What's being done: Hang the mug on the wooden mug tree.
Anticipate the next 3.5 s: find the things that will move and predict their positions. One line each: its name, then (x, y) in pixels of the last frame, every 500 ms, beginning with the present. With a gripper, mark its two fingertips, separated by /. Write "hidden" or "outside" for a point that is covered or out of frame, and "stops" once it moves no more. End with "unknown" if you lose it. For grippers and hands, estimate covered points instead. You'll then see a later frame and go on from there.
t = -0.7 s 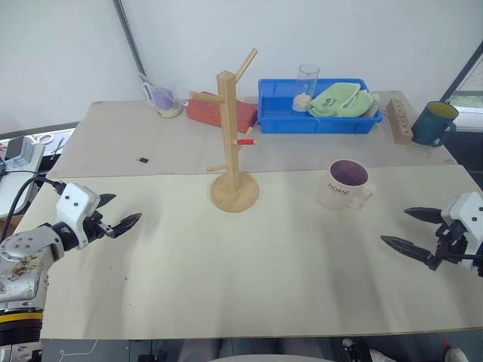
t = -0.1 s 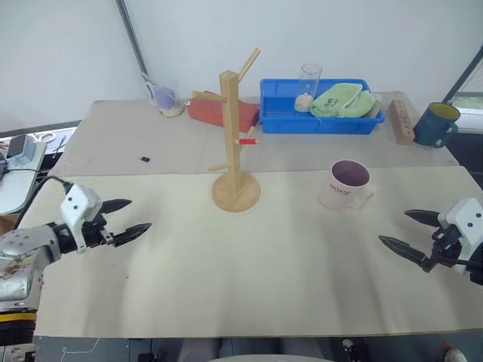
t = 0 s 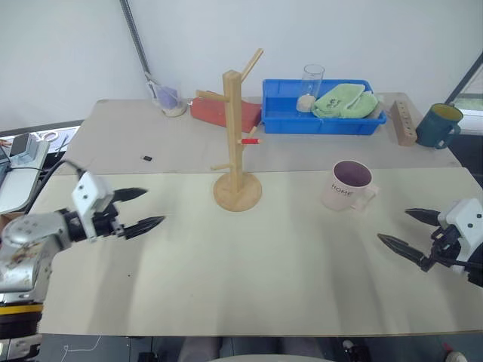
pink HOME mug: (349, 186) (346, 186) (343, 185) (330, 182) (315, 178) (294, 175) (254, 171) (239, 162)
left gripper: (148, 190)/(165, 216) (205, 201)/(211, 237) (262, 213)/(257, 258) (242, 207)/(242, 248) (218, 199)/(225, 236) (194, 191)/(206, 224) (178, 179)/(193, 213) (192, 158)/(209, 195)
right gripper: (405, 210)/(377, 234) (396, 209)/(365, 221) (388, 207)/(353, 209) (369, 190)/(344, 193) (345, 172)/(333, 175) (315, 154)/(312, 158) (264, 138)/(262, 144) (247, 130)/(245, 135)

